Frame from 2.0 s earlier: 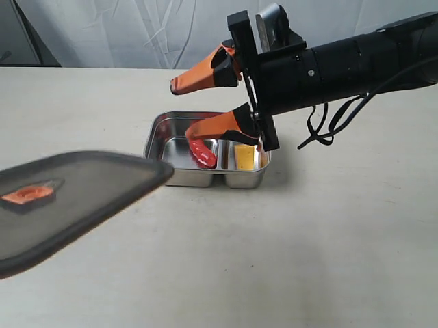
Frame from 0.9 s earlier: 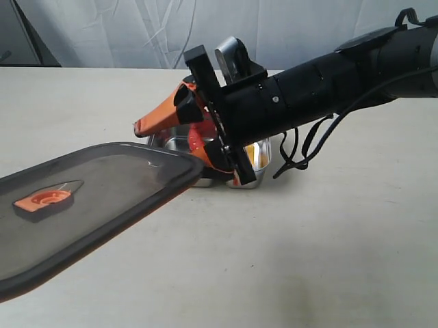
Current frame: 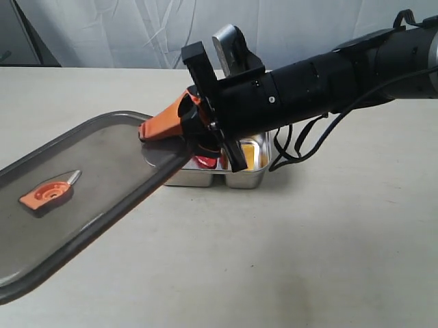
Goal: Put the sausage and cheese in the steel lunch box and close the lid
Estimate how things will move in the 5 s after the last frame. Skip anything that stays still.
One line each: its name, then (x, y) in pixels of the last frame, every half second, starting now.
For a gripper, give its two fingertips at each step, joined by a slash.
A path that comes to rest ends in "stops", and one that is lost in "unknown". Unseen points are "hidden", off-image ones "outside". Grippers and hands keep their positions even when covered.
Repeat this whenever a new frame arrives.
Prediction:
dark translucent lid with orange valve: (63, 202) (62, 198) (67, 186) (82, 173) (140, 85) (207, 82) (207, 66) (198, 63) (197, 55) (197, 55) (198, 85)
robot's left gripper: outside outside outside outside outside outside outside/(7, 158) stops
robot's right gripper: (138, 136)/(147, 149) (124, 107)/(130, 118) (123, 100)/(128, 111) (130, 96)/(137, 105) (176, 32)/(185, 41) (241, 41)/(249, 50) (248, 18)/(257, 26) (225, 18)/(235, 26) (230, 14)/(237, 23) (245, 52)/(247, 61) (233, 99)/(236, 106)

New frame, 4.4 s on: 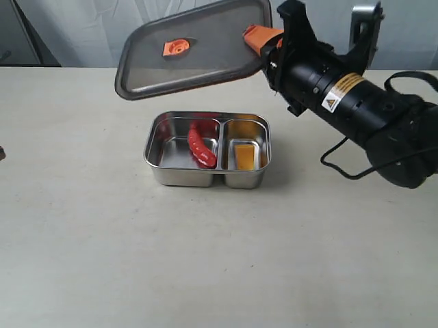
dark translucent lid with orange valve: (196, 49) (198, 79) (199, 110) (199, 125) (200, 129) (200, 134) (201, 135) (200, 128) (198, 115) (202, 111) (206, 120)
robot's right gripper: (249, 32)/(251, 42) (230, 89)/(232, 96) (240, 99)/(243, 106) (249, 118)/(253, 125) (250, 127)/(257, 134) (250, 128)/(258, 135) (251, 130)/(260, 137) (246, 106)/(250, 113) (239, 90)/(242, 97) (251, 96)/(255, 104) (252, 114)/(257, 121)

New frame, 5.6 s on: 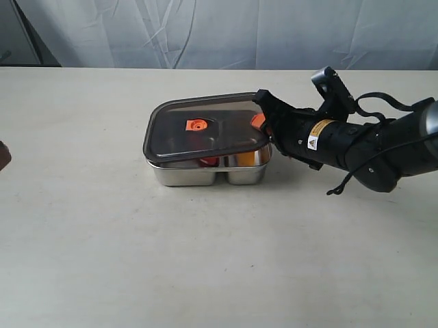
dark translucent lid with orange valve: (207, 127) (208, 133) (213, 139) (219, 140) stops
steel lunch box: (209, 148) (209, 148) (214, 152) (219, 152) stops
red sausage: (202, 146) (202, 146) (207, 150) (211, 151) stops
yellow cheese piece: (245, 154) (245, 154) (250, 154) (255, 156) stops
robot's left gripper: outside/(10, 157) outside/(10, 157) outside/(10, 157) outside/(10, 157) outside/(10, 157) outside/(10, 157) outside/(10, 157) outside/(7, 149) outside outside (183, 133)/(184, 134)
robot's right gripper: (254, 126)/(262, 134) (255, 133)/(265, 140) (248, 135)/(275, 146) (252, 135)/(281, 145) (256, 138)/(286, 146) (266, 137)/(299, 142) (269, 130)/(269, 130) (263, 142)/(263, 142) (266, 106)/(266, 106) (278, 106)/(278, 106) (284, 128)/(284, 128)

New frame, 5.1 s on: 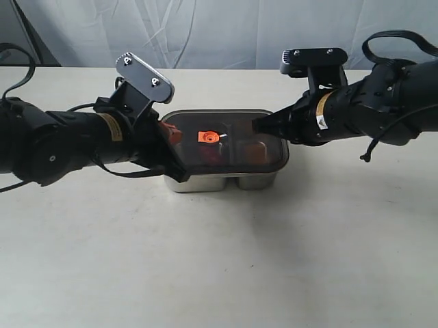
robot's left gripper: (181, 139)/(181, 139) (179, 132)/(179, 132) (179, 131)/(180, 131) (179, 132)/(180, 132) (177, 155)/(177, 155) (180, 153)/(180, 153) (176, 132)/(176, 132) (143, 79)/(143, 79) (46, 133)/(46, 133) (13, 154)/(13, 155) outside/(0, 189)
robot's right gripper: (288, 129)/(288, 129) (306, 153)/(306, 153) (291, 151)/(291, 151) (298, 148)/(298, 148) (272, 138)/(272, 138) (268, 147)/(268, 147) (271, 124)/(271, 124) (303, 96)/(303, 96) (350, 172)/(350, 172) (353, 193)/(353, 193) (353, 193)/(353, 193)

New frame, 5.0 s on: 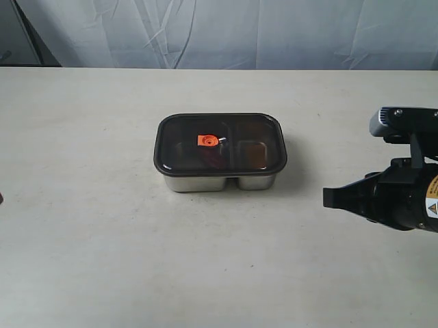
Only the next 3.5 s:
robot's left gripper: (0, 196)/(0, 196) outside stops
robot's right gripper: (353, 193)/(353, 193) (352, 192)/(352, 192) (405, 120)/(405, 120) outside outside outside outside outside

